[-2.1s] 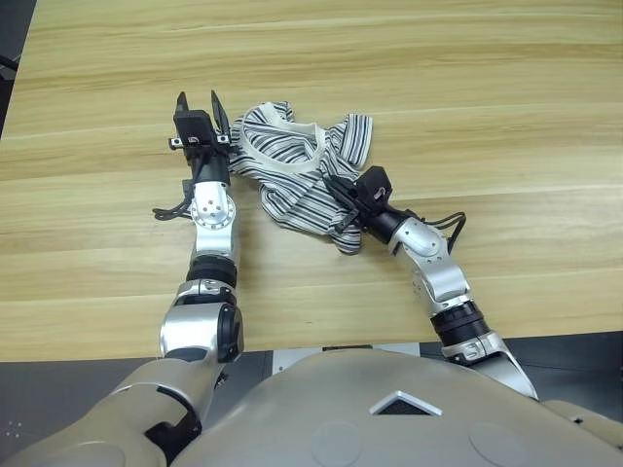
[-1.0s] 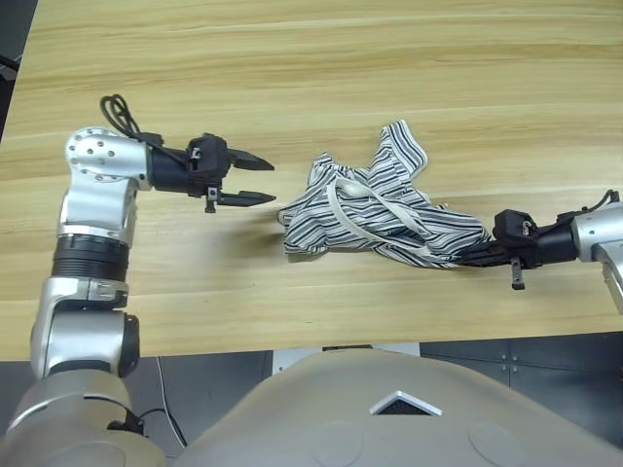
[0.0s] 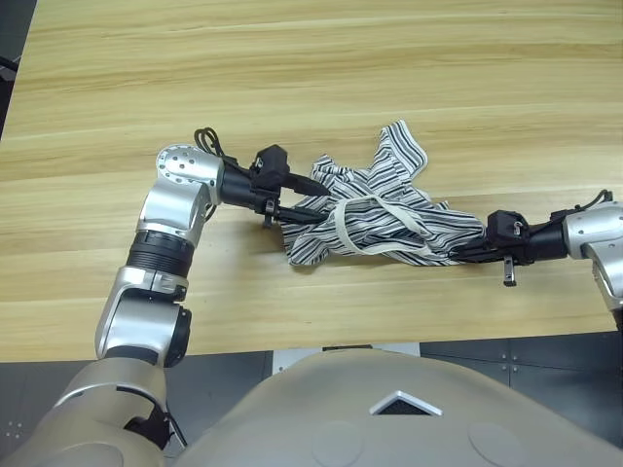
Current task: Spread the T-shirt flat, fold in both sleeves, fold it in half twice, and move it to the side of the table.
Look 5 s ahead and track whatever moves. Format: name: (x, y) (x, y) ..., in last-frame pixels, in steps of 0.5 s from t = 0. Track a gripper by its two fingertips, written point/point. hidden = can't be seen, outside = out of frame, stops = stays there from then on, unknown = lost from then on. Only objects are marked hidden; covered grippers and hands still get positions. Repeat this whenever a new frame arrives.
black and white striped T-shirt: (375, 211) (375, 211) (375, 211) (375, 211) (375, 211) (370, 180) (361, 128) (352, 76) (330, 36) (341, 105) (342, 181)
left gripper: (331, 193)/(328, 217) (320, 202)/(318, 227) (310, 211)/(307, 236) (305, 222)/(304, 247) (307, 238)/(311, 257) outside outside outside outside (276, 120)/(276, 126) (278, 240)/(277, 249)
right gripper: (450, 251)/(448, 257) (449, 250)/(447, 255) (449, 248)/(447, 254) (449, 247)/(447, 253) (448, 246)/(446, 252) outside outside outside outside (394, 105)/(392, 112) (402, 240)/(398, 250)

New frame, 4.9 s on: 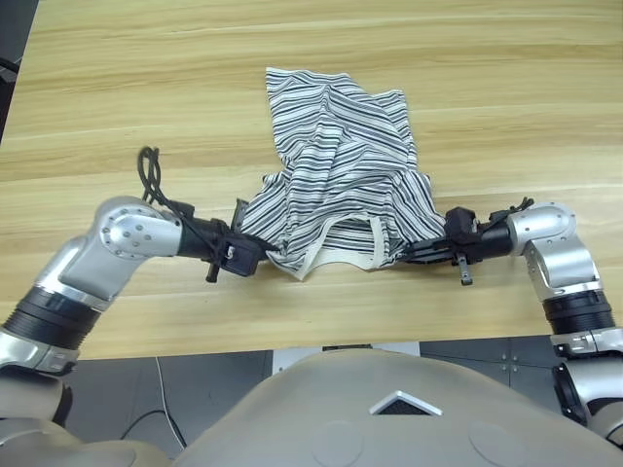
black and white striped T-shirt: (342, 181) (343, 182) (347, 180) (356, 176) (356, 178) (345, 196) (344, 197) (346, 205) (347, 213) (344, 217) (316, 206)
left gripper: (279, 248)/(277, 253) (273, 206)/(274, 232) (265, 178)/(268, 215) (253, 173)/(258, 205) (244, 176)/(248, 205) (255, 193)/(256, 225) (287, 173)/(290, 205) (302, 155)/(308, 182) (317, 136)/(326, 160) (314, 116)/(326, 139) (278, 106)/(290, 131)
right gripper: (399, 251)/(396, 258) (412, 198)/(408, 217) (436, 169)/(431, 195) (479, 178)/(471, 202) (483, 183)/(476, 207) (434, 182)/(425, 212) (408, 222)/(401, 255) (401, 245)/(400, 276) (395, 268)/(400, 297) (392, 287)/(400, 315) (375, 258)/(368, 291)

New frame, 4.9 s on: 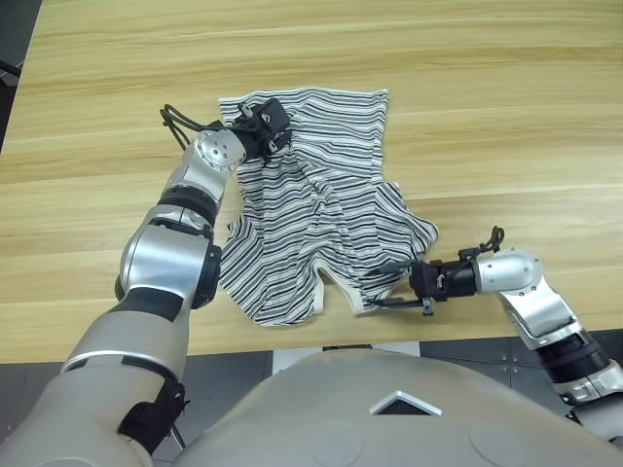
left gripper: (279, 109)/(291, 133) (273, 94)/(287, 123) (252, 151)/(260, 180) (238, 172)/(245, 206) (226, 200)/(232, 226) (219, 198)/(227, 225) (213, 195)/(221, 223) (207, 199)/(215, 225) (205, 225)/(212, 242) (203, 250)/(209, 260) (202, 255)/(207, 260)
right gripper: (374, 270)/(366, 303) (379, 212)/(378, 242) (390, 202)/(384, 230) (395, 209)/(388, 234) (402, 207)/(396, 231) (410, 209)/(405, 235) (418, 212)/(414, 239) (425, 214)/(421, 242) stops

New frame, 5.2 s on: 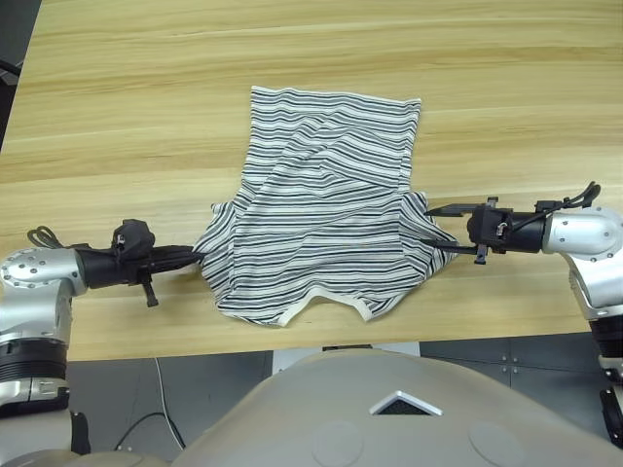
black and white striped T-shirt: (324, 208) (324, 208) (329, 206) (335, 204) (337, 203) (337, 203) (337, 203) (336, 202) (333, 199) stops
left gripper: (202, 251)/(206, 256) (203, 235)/(206, 239) (246, 227)/(248, 240) (289, 218)/(290, 240) (297, 190)/(302, 219) (287, 169)/(296, 200) (285, 173)/(294, 203) (289, 172)/(298, 203) (291, 173)/(300, 204) stops
right gripper: (423, 213)/(419, 240) (422, 214)/(418, 241) (419, 211)/(415, 239) (417, 208)/(412, 237) (432, 224)/(425, 247) (445, 242)/(439, 255) (439, 241)/(437, 246) (433, 230)/(430, 235) (406, 220)/(403, 225) (365, 233)/(362, 239) (349, 229)/(348, 250)

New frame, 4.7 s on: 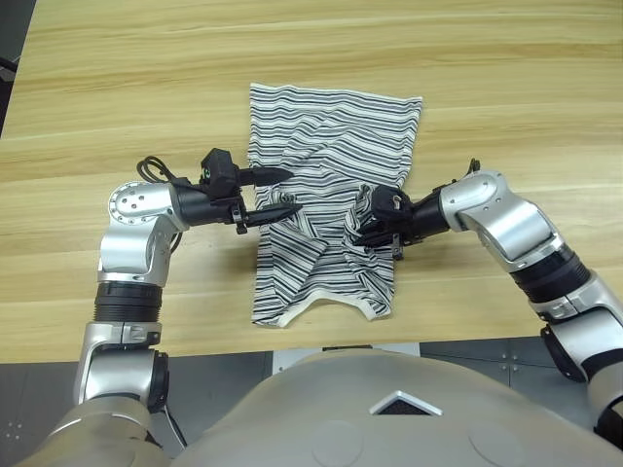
black and white striped T-shirt: (329, 197) (329, 197) (329, 197) (329, 197) (329, 197) (329, 197) (330, 197) (330, 197) (328, 213) (326, 208) (322, 184)
left gripper: (294, 174)/(303, 206) (295, 174)/(304, 206) (272, 211)/(275, 242) (249, 249)/(246, 278) (253, 268)/(248, 297) (274, 275)/(270, 305) (288, 281)/(283, 303) (288, 292)/(284, 298) (286, 302)/(283, 308) (286, 270)/(283, 278) (271, 173)/(270, 181)
right gripper: (354, 236)/(351, 243) (346, 225)/(346, 255) (367, 239)/(371, 274) (388, 252)/(396, 293) (387, 256)/(396, 297) (372, 253)/(379, 291) (367, 266)/(373, 289) (372, 278)/(375, 286) (396, 275)/(398, 281) (410, 249)/(412, 255) (394, 165)/(394, 172)

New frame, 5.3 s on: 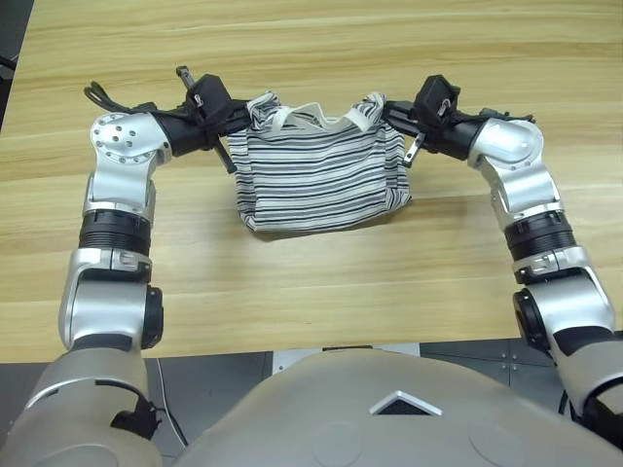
black and white striped T-shirt: (319, 167) (319, 168) (324, 181) (328, 194) (330, 203) stops
left gripper: (259, 107)/(260, 114) (216, 97)/(241, 118) (252, 132)/(262, 154) (288, 168)/(282, 190) (280, 137)/(274, 162) (232, 85)/(242, 117) (280, 240)/(276, 279) (306, 244)/(299, 282) (317, 239)/(311, 278) (322, 246)/(317, 272) (322, 261)/(318, 269)
right gripper: (381, 107)/(379, 114) (397, 92)/(379, 116) (359, 153)/(349, 181) (320, 214)/(320, 247) (319, 246)/(324, 284) (382, 223)/(387, 268) (429, 187)/(437, 234) (404, 200)/(415, 243) (386, 209)/(400, 246) (383, 223)/(394, 243) (386, 236)/(390, 240)

